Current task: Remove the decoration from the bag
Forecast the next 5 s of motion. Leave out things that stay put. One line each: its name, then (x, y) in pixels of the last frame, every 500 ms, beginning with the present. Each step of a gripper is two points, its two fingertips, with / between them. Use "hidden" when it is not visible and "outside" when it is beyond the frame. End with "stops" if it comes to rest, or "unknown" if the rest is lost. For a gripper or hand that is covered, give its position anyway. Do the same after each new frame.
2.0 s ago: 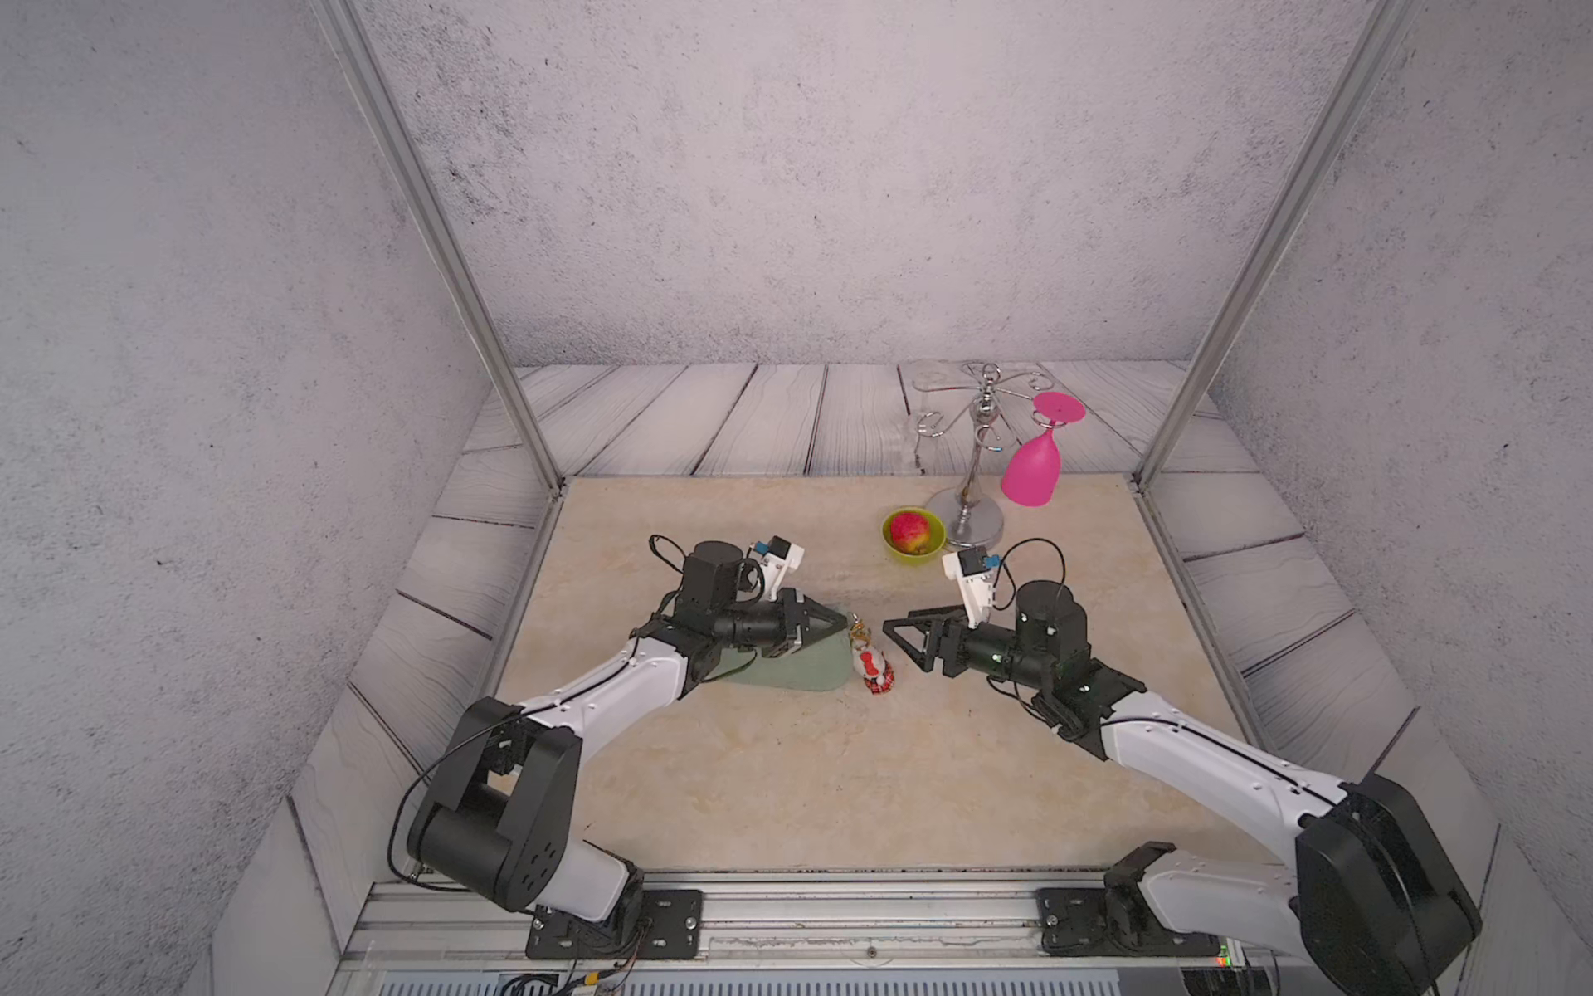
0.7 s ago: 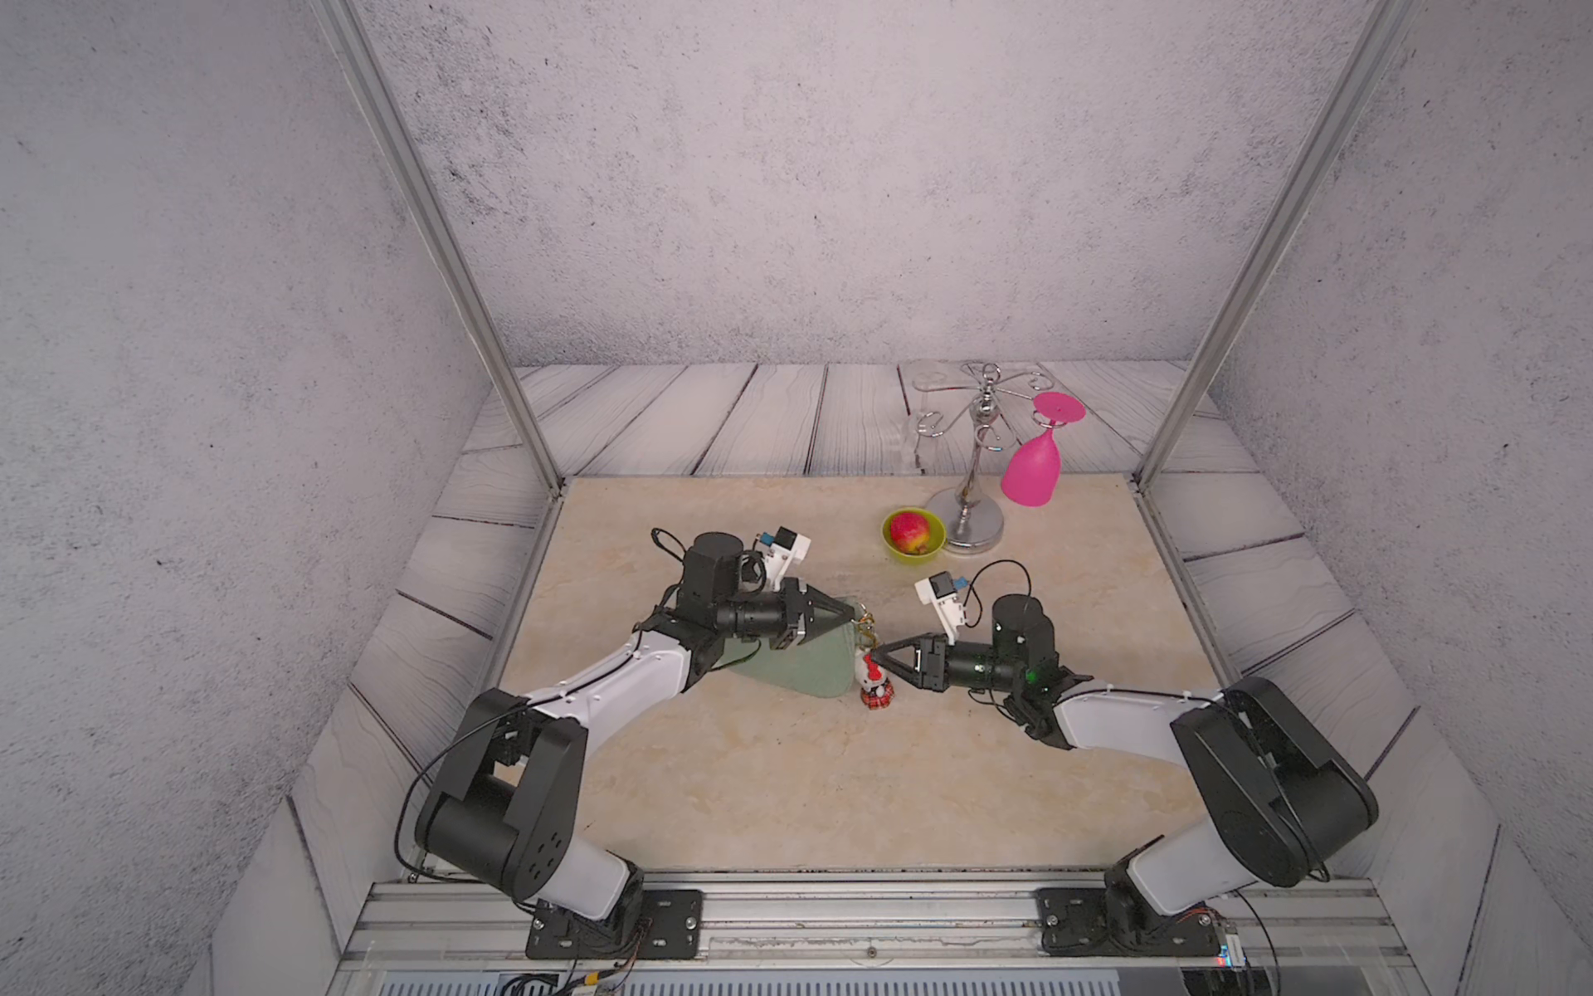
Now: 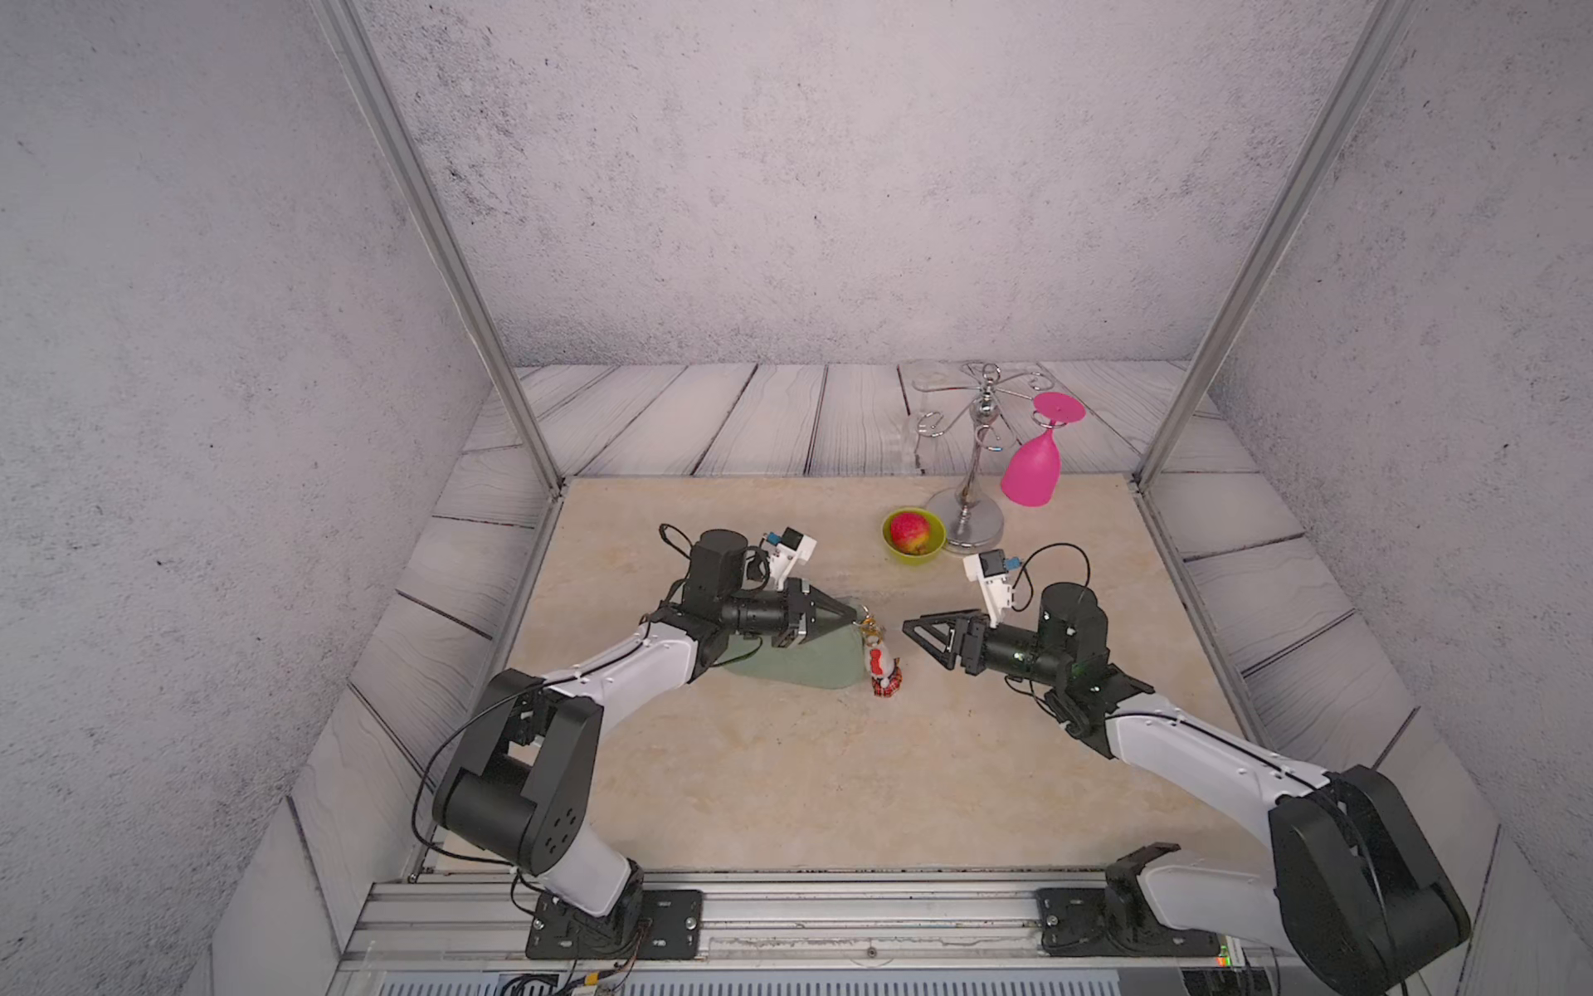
green fabric bag: (796, 650) (816, 665) (812, 657) (811, 657) (819, 650) (824, 641) (825, 630) (826, 619) stops
red and white figurine keychain: (881, 665) (894, 700) (889, 700) (889, 700) (862, 712) (836, 721) (823, 718) (809, 716) (802, 715) stops
robot's left gripper: (855, 617)/(856, 616) (847, 649)/(869, 635) (775, 661)/(814, 635) (746, 671)/(787, 634) (765, 626)/(803, 592) (818, 577)/(849, 547) (791, 560)/(828, 532) (745, 589)/(788, 559) (723, 621)/(768, 589) (725, 632)/(769, 600) (752, 633)/(791, 600)
robot's right gripper: (903, 627)/(918, 623) (899, 624)/(915, 624) (891, 634)/(906, 636) (880, 629)/(890, 633) (860, 636)/(866, 640) (847, 663)/(856, 664) (862, 669)/(877, 663) (825, 697)/(842, 691) (808, 681)/(823, 676) (810, 695)/(824, 689) (798, 689)/(813, 682)

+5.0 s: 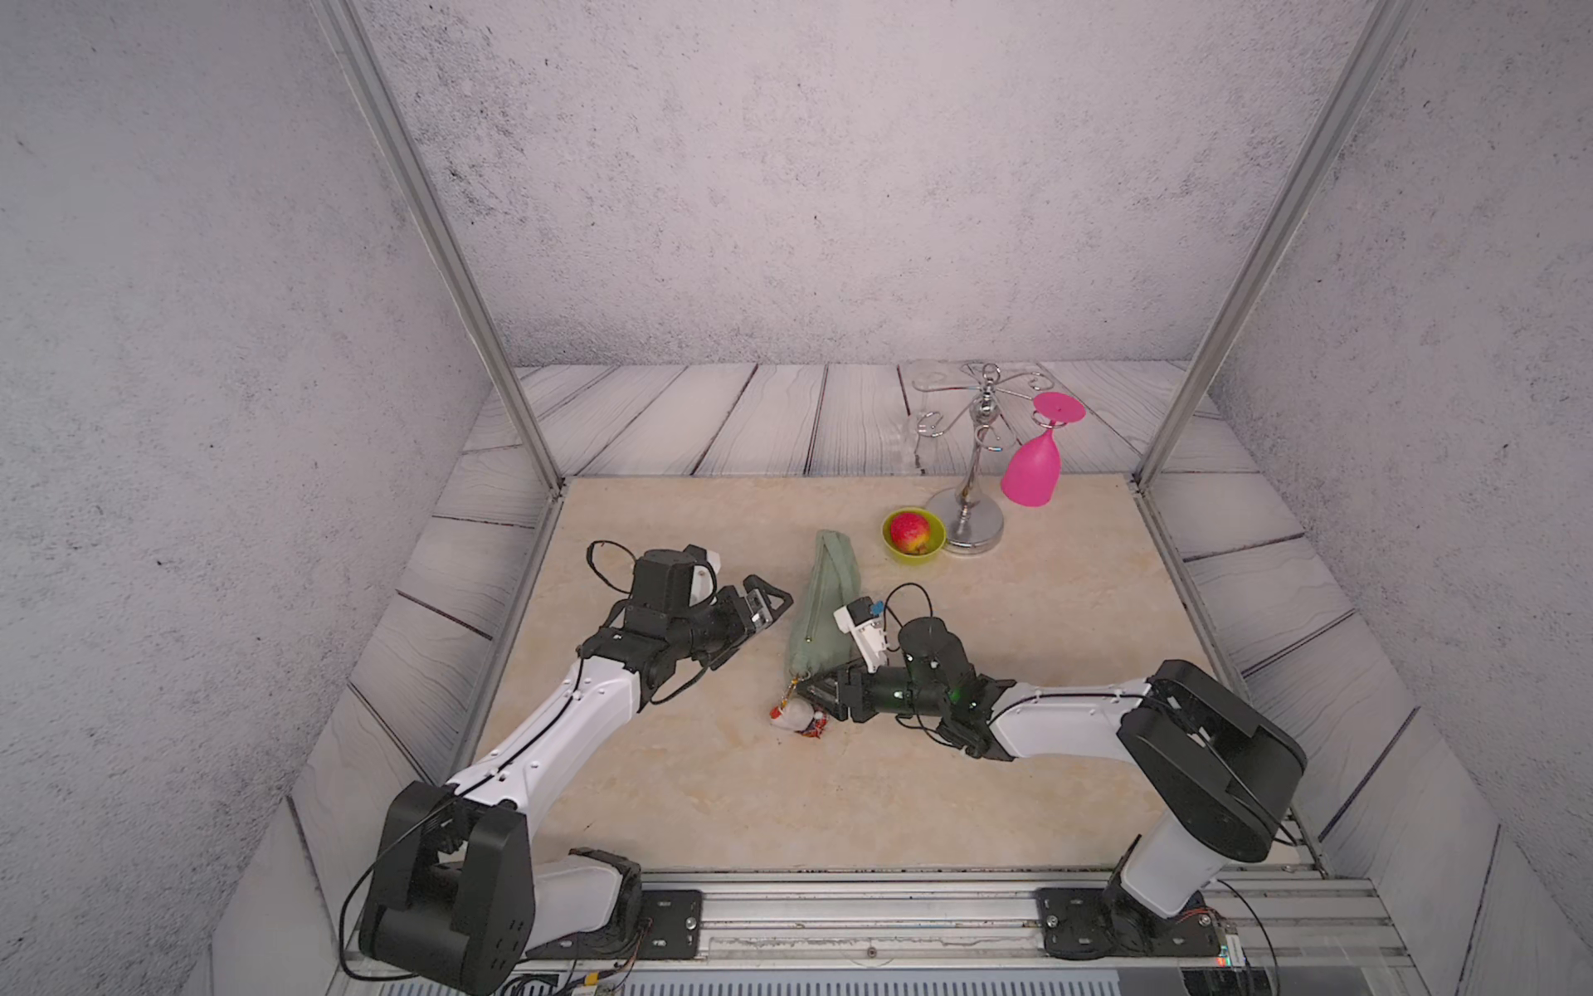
robot's left gripper: (752, 633)/(791, 600) (768, 637)/(802, 603) (784, 643)/(816, 610) (785, 649)/(816, 616) (787, 649)/(817, 617) (787, 650)/(817, 618) (787, 650)/(818, 618) (752, 613)/(789, 584) (737, 663)/(767, 623) (753, 697)/(780, 657) (765, 682)/(775, 632)
robot's right gripper: (798, 689)/(813, 682) (788, 677)/(804, 669) (782, 665)/(797, 659) (778, 672)/(791, 667) (781, 672)/(794, 667) (783, 663)/(793, 659) (785, 659)/(788, 657) (791, 657)/(791, 657) (793, 644)/(793, 644) (801, 651)/(802, 651) (803, 654)/(803, 654)

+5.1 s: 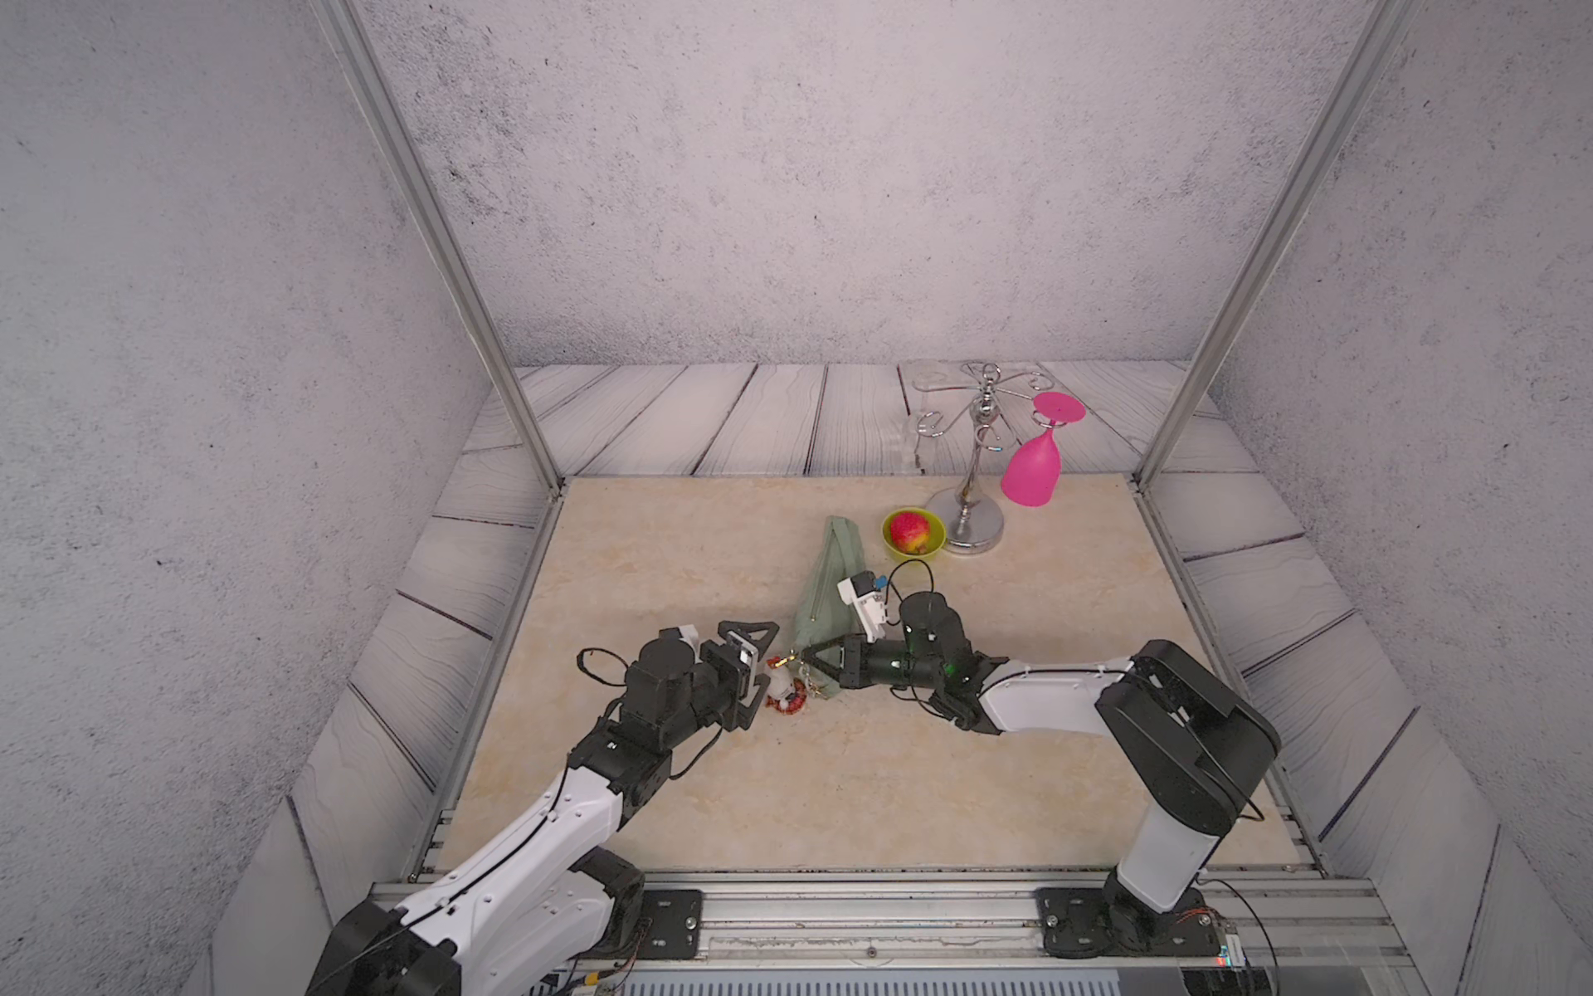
robot's left gripper: (768, 678)/(776, 627) (777, 670)/(784, 620) (784, 660)/(792, 613) (757, 639)/(781, 600) (789, 646)/(810, 608) (804, 646)/(824, 609) (802, 639)/(823, 602) (792, 631)/(817, 597) (822, 651)/(850, 620) (812, 646)/(846, 617) (776, 611)/(811, 578)
robot's right gripper: (803, 655)/(804, 655) (804, 651)/(805, 651) (810, 654)/(810, 654) (811, 627)/(812, 627) (812, 617)/(812, 617) (810, 614)/(810, 614) (811, 614)/(811, 614) (817, 625)/(818, 625) stops

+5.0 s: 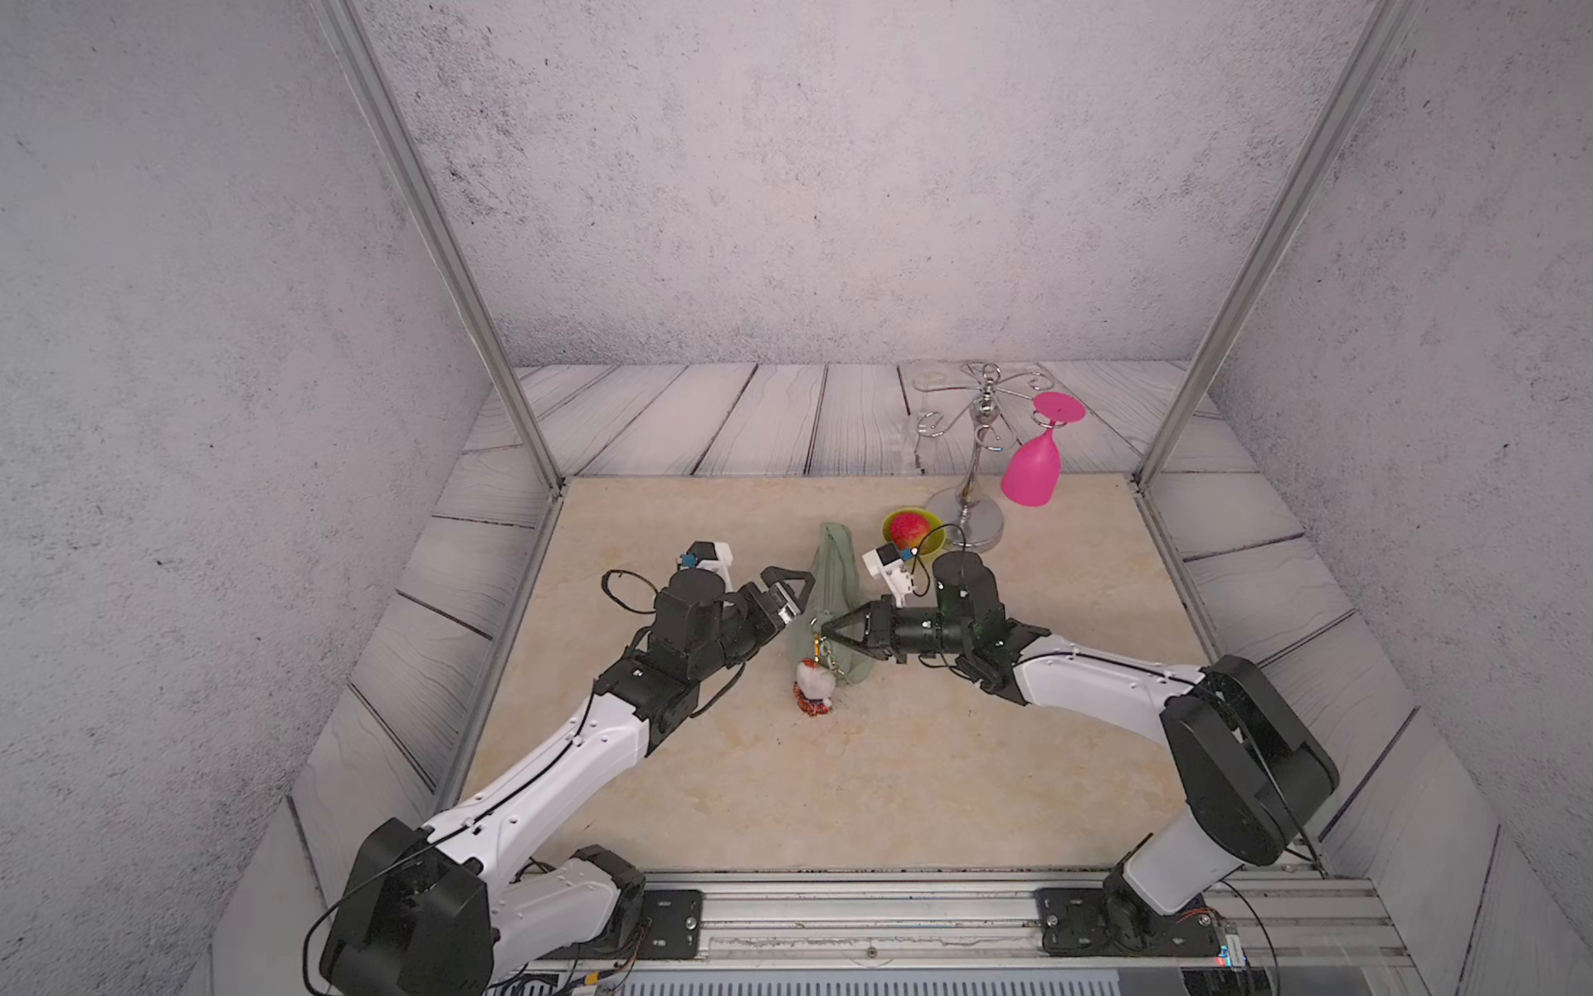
red and white figurine keychain: (814, 682) (814, 682) (814, 680) (815, 683) (811, 679) (798, 666) (785, 653) (789, 651) (807, 669) stops
robot's left gripper: (776, 611)/(811, 578) (794, 663)/(823, 625) (754, 689)/(798, 667) (769, 720)/(825, 718) (782, 688)/(840, 689) (794, 686)/(827, 687) (783, 665)/(788, 665) (780, 658)/(786, 657) (819, 667)/(824, 667) (771, 681)/(810, 676) (766, 686)/(808, 682)

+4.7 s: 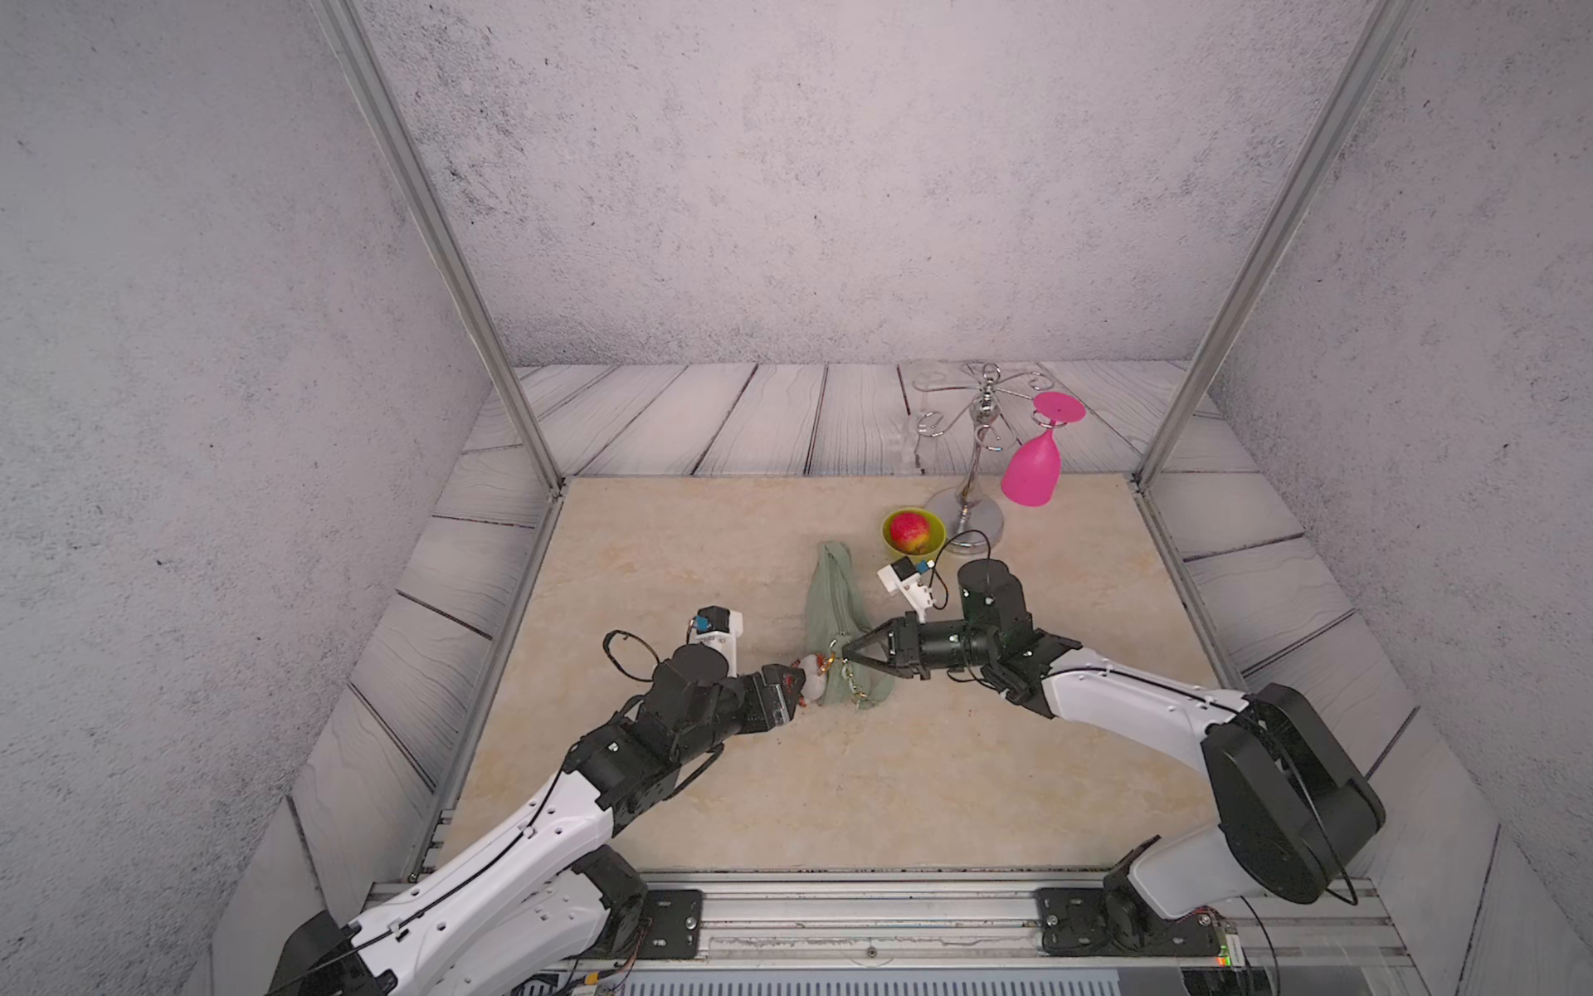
robot's left gripper: (761, 682)/(803, 676) (776, 683)/(817, 683) (801, 667)/(839, 672) (822, 662)/(825, 663) (832, 672)/(834, 673) (786, 665)/(822, 666) (778, 653)/(816, 660) (794, 655)/(838, 675) (802, 640)/(845, 662) stops

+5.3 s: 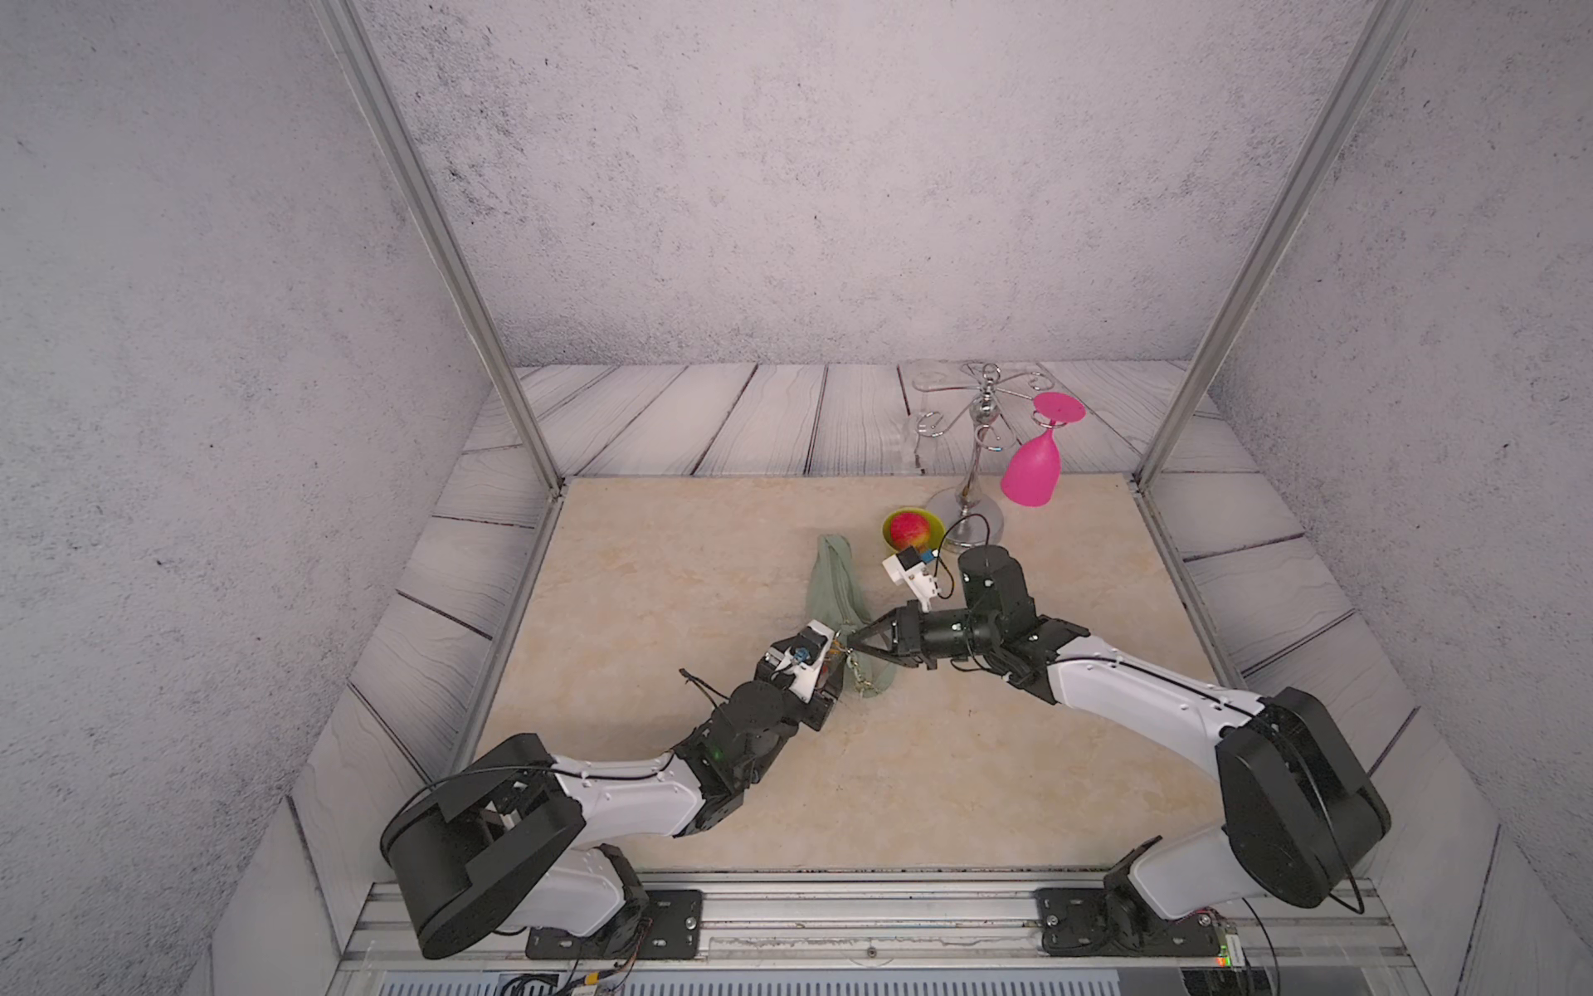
robot's left gripper: (811, 634)/(846, 655) (816, 641)/(847, 661) (819, 639)/(847, 658) (820, 637)/(848, 656) (827, 641)/(845, 654) (828, 643)/(843, 654) (830, 643)/(843, 652) (836, 648)/(845, 655) (844, 648)/(850, 653) (858, 653)/(863, 657) (865, 651)/(870, 654)

